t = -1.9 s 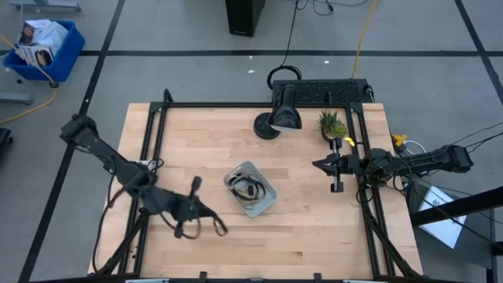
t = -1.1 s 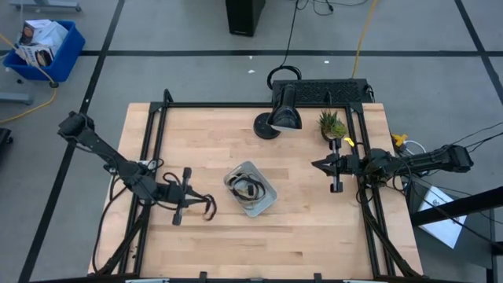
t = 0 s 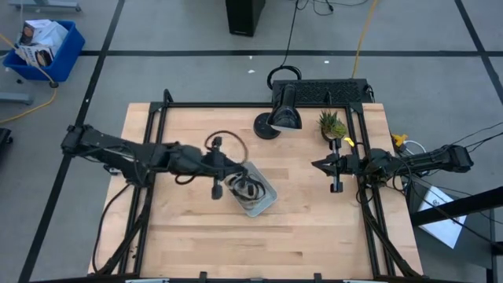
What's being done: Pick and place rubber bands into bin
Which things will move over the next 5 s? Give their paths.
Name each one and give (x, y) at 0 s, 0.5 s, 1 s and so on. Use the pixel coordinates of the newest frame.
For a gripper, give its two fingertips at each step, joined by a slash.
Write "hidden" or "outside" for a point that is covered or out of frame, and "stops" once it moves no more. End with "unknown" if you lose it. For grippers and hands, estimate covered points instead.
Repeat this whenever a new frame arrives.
black rubber band loop: (226, 149) (256, 163) (268, 171) (264, 178) (254, 189) (245, 197) (251, 188) (256, 176) (255, 174) (254, 178) (257, 180)
grey plastic bin: (250, 189) (250, 189) (250, 189) (250, 189) (250, 189) (250, 189) (254, 188) (260, 186) stops
robot's left gripper: (244, 168)/(244, 168) (249, 175)/(249, 175) (247, 181)/(247, 182) (249, 180)/(246, 189) (230, 195)/(230, 196) (223, 194)/(223, 194) (230, 184)/(230, 184) (240, 176)/(240, 176) (243, 172)/(243, 172) (230, 169)/(230, 169) (213, 166)/(213, 166)
robot's right gripper: (312, 162)/(312, 162) (312, 163)/(312, 163) (312, 163)/(312, 163) (312, 163)/(312, 163) (309, 166)/(309, 166) (300, 173)/(300, 173) (294, 176)/(294, 176) (294, 176)/(294, 176) (294, 176)/(294, 176) (299, 165)/(299, 165) (309, 160)/(309, 160)

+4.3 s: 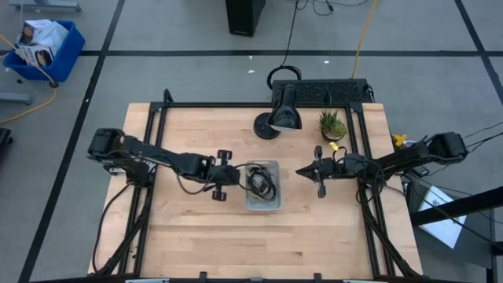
robot's left gripper: (235, 174)/(235, 175) (217, 162)/(217, 162) (213, 174)/(213, 174) (194, 164)/(194, 164) (199, 170)/(199, 170) (200, 175)/(200, 175) stops
robot's right gripper: (295, 171)/(295, 171) (306, 161)/(306, 161) (310, 166)/(310, 166) stops

